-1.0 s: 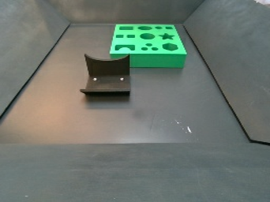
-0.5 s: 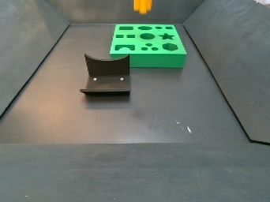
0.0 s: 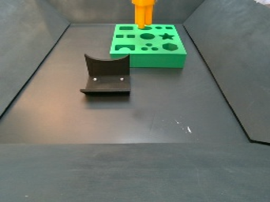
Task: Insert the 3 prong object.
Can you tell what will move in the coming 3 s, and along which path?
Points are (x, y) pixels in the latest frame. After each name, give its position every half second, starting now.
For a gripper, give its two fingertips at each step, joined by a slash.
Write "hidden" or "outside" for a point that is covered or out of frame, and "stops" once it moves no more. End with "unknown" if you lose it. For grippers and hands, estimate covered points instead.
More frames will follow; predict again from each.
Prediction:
orange three-prong peg: (143, 7) (150, 18) (154, 22) (150, 29) (152, 32) (151, 39) (151, 44)
robot gripper: (133, 0)/(156, 2) (138, 13)/(163, 16) (145, 18)/(167, 22) (142, 25)/(160, 30) (145, 29)/(162, 34) (145, 36)/(160, 41) (144, 41)/(159, 47)

